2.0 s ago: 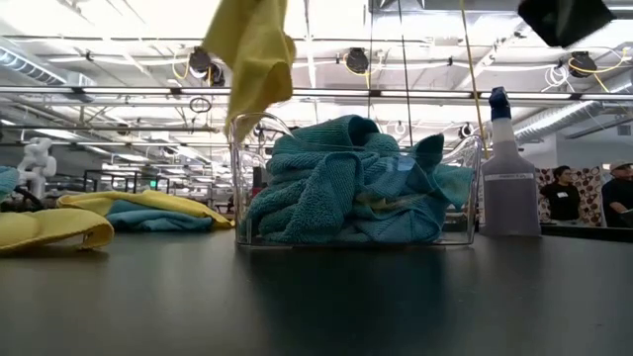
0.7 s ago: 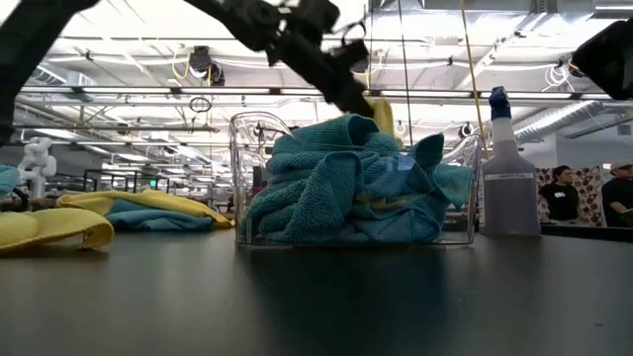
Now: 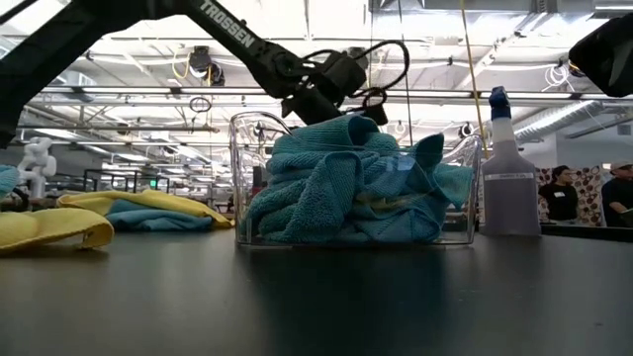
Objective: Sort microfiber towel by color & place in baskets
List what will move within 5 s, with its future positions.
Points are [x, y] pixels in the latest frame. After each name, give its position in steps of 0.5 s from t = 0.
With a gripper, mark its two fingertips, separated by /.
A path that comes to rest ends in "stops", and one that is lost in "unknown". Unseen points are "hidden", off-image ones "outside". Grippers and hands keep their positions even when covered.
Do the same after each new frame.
left gripper: [351, 167]/[357, 164] [341, 170]/[362, 165] [364, 154]/[377, 149] [391, 118]/[396, 114] [440, 64]/[445, 59] [476, 14]/[485, 6] outside [527, 27]/[544, 10] [541, 57]/[560, 38] [546, 70]/[564, 51] [532, 81]/[548, 66]

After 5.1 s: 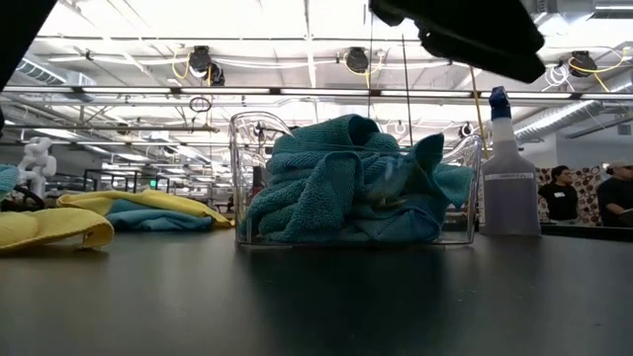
teal microfiber towel: hidden hidden hidden hidden hidden hidden [584, 51] [530, 50] [457, 49] [385, 48] [345, 64]
yellow microfiber towel: hidden [623, 160] [620, 214] [617, 250] stops
left gripper: [529, 83]/[545, 69] [509, 98]/[525, 86] [498, 106]/[514, 97] [490, 111]/[506, 105] [487, 113]/[502, 105] [485, 115]/[499, 105] [403, 66]/[415, 58] [337, 57]/[352, 49] [278, 64]/[299, 56] [219, 71]/[246, 63] [209, 83]/[232, 75]

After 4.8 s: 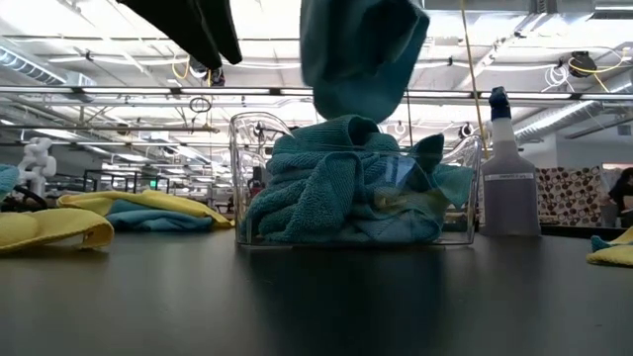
teal microfiber towel: [362, 54] [313, 83] [287, 134] [295, 145] [302, 146] [305, 134] stops
clear plastic basket: [355, 188] [355, 188] [355, 188] [369, 187] [383, 187] stops
left gripper: [215, 70]/[237, 64] [199, 108]/[221, 97] [197, 112]/[219, 100] [197, 112]/[219, 100] [194, 109]/[216, 99] [162, 83]/[192, 84] [120, 53]/[160, 68] [99, 44]/[140, 68] [106, 44]/[149, 70] [105, 77]/[150, 93] outside
right gripper: outside [318, 63]/[311, 57] [326, 145]/[318, 140] [337, 160]/[325, 155] [346, 157]/[330, 150] [371, 89]/[359, 81] [414, 34]/[405, 26] [484, 11]/[476, 6] outside [549, 18]/[540, 15] [572, 45]/[524, 32]

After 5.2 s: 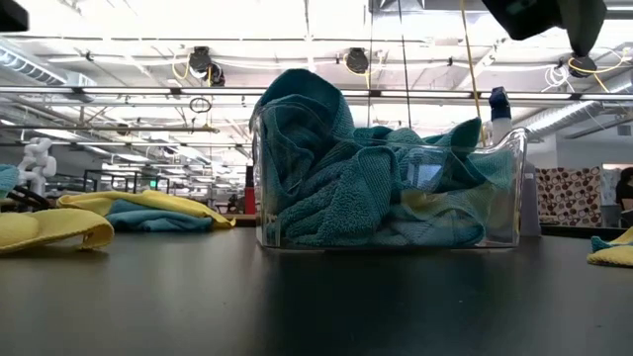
teal microfiber towel: [305, 134] [305, 134] [305, 134] [305, 134] [305, 134] [305, 134] [305, 140] [306, 149] [308, 160] [310, 170] [311, 172]
teal microfiber towel: [5, 182] [5, 182] [7, 174] [12, 148] [84, 80] [195, 42] [279, 61] [348, 94] [394, 125] [408, 149] [414, 155]
left gripper: outside outside outside outside outside outside outside [354, 97]/[363, 93] [379, 138]/[388, 133] [389, 171]/[398, 166] [392, 180]/[404, 175]
right gripper: [582, 56]/[518, 40] [576, 53]/[515, 39] [571, 49]/[513, 37] [571, 46]/[513, 36] [575, 54]/[517, 40] [577, 80]/[534, 50] [578, 84]/[555, 41] [583, 67]/[574, 19] [572, 60]/[532, 56] [540, 103]/[515, 92] outside

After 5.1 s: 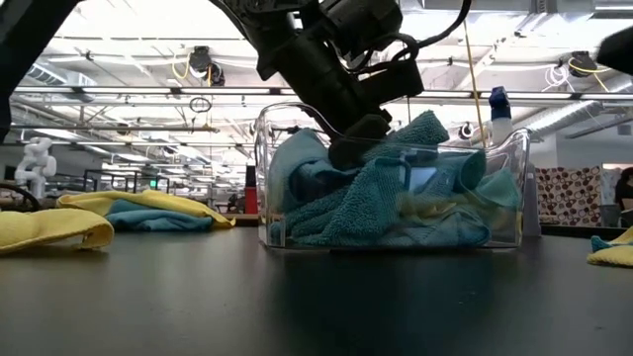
teal microfiber towel: [414, 155] [410, 125] [408, 127] [412, 122] stops
yellow microfiber towel: [617, 250] [621, 249] [618, 249] [616, 249] [607, 211] [600, 129] [604, 79] hidden hidden [613, 215] [613, 215]
teal microfiber towel: [606, 243] [608, 243] [607, 243] [607, 243] [606, 231] [605, 184] [607, 129] hidden hidden hidden hidden
left gripper: [393, 181]/[405, 175] [398, 126]/[413, 118] [390, 133]/[408, 124] [401, 101]/[419, 91] [423, 48]/[430, 30] [449, 21]/[458, 11] [453, 34]/[461, 22] [451, 39]/[457, 27] [449, 42]/[455, 30] [449, 43]/[455, 32] [451, 48]/[458, 36]

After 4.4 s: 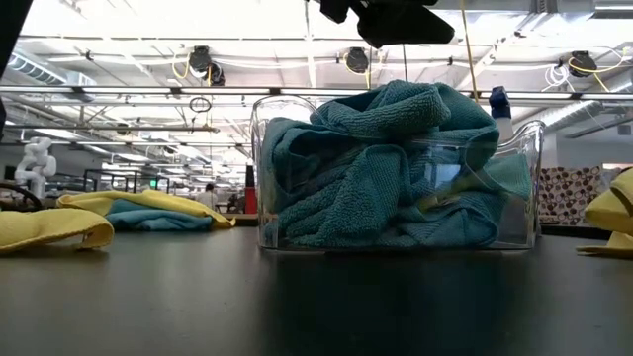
yellow microfiber towel: [613, 215] [613, 215] [613, 215] [617, 203] [613, 84] hidden hidden [610, 231] [610, 231] [612, 230] [616, 220]
left gripper: [448, 43]/[454, 31] [451, 47]/[457, 35] [453, 51]/[461, 40] [453, 51]/[461, 40] [457, 45]/[464, 32] stops

